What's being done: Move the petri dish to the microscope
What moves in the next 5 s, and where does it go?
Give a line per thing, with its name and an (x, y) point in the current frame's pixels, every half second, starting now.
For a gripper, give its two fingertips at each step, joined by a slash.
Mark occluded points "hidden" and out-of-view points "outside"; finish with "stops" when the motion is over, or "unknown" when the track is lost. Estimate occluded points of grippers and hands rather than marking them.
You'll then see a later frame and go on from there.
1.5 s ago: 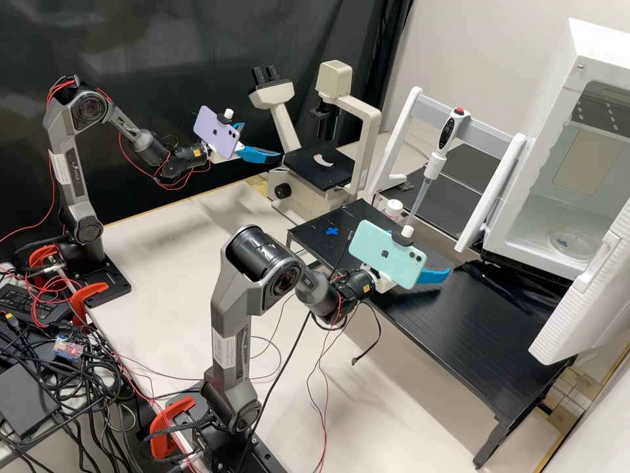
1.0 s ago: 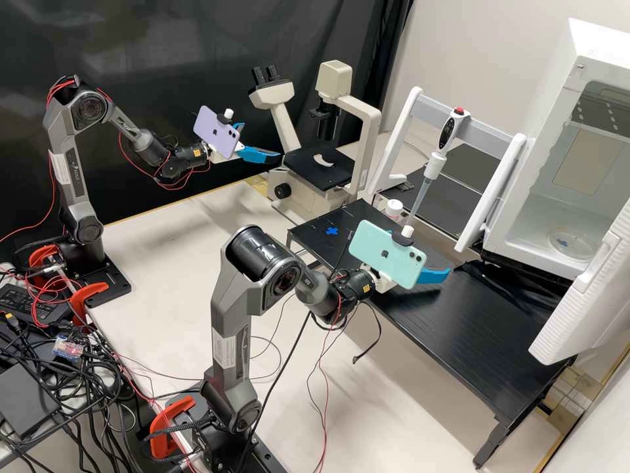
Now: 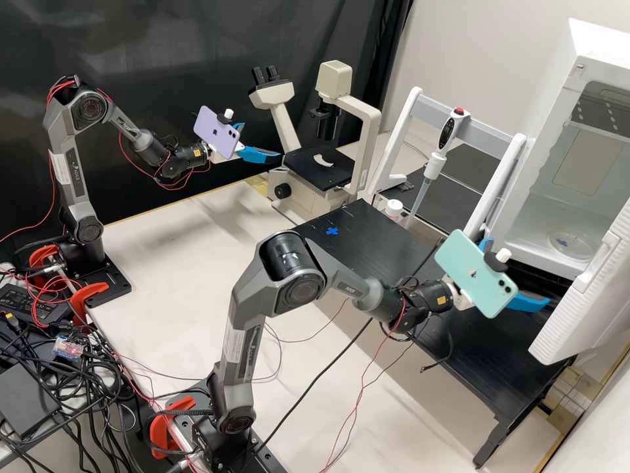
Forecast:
robot's right gripper: (544, 302)/(498, 247) (585, 277)/(539, 223) (580, 260)/(530, 219) (591, 265)/(541, 224) (593, 268)/(561, 240) (594, 279)/(565, 248) (592, 283)/(564, 252) (593, 285)/(564, 254) (598, 296)/(553, 247) (594, 292)/(548, 244) (607, 285)/(558, 237)

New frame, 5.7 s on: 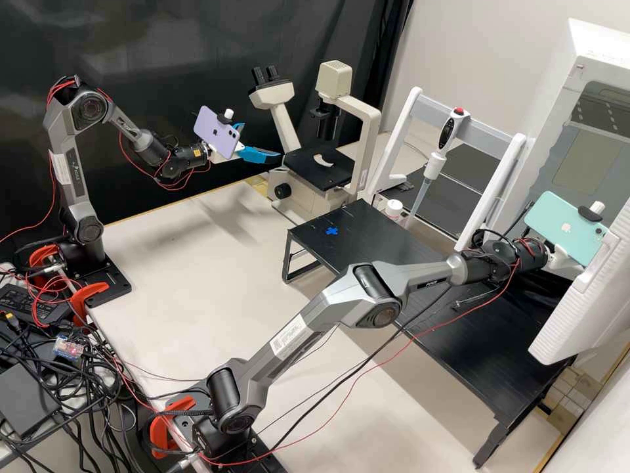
robot's right gripper: (628, 265)/(573, 221) (615, 258)/(562, 217) (620, 263)/(566, 221) (629, 271)/(575, 230) (621, 274)/(572, 228) (617, 277)/(566, 232) (609, 270)/(577, 240) (609, 271)/(578, 241) (614, 273)/(582, 243) (616, 273)/(584, 243) (611, 275)/(581, 243)

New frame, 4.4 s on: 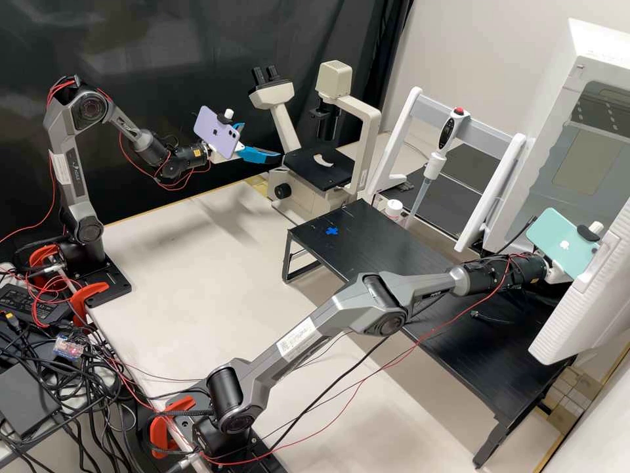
clear petri dish: hidden hidden hidden hidden (538, 273) hidden hidden hidden hidden (332, 129) (320, 137)
robot's right gripper: (616, 273)/(584, 243) (613, 275)/(582, 244) (593, 273)/(562, 241) (565, 270)/(533, 240) (552, 284)/(521, 252) (521, 297)/(488, 262) (452, 262)/(414, 236) (377, 200)/(335, 189) (344, 161)/(305, 156) (354, 139)/(318, 130) (335, 143)/(299, 133)

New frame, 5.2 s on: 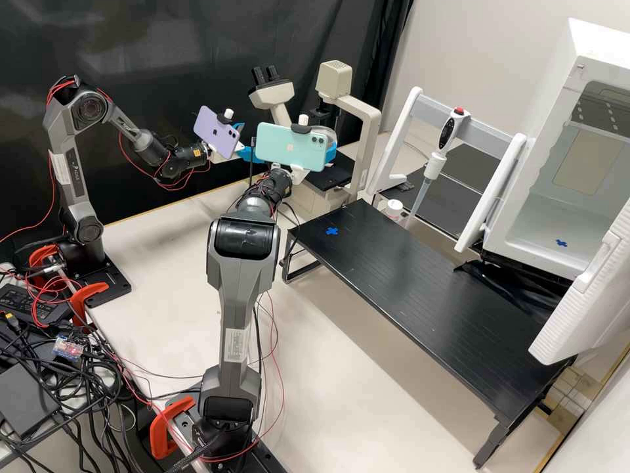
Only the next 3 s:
clear petri dish: (317, 141) (310, 155) (311, 160) (321, 159) stops
robot's right gripper: (334, 146)/(298, 135) (326, 163)/(293, 153) (327, 168)/(296, 159) (340, 165)/(310, 156) (334, 167)/(303, 158) (344, 171)/(296, 158) (339, 169)/(289, 156)

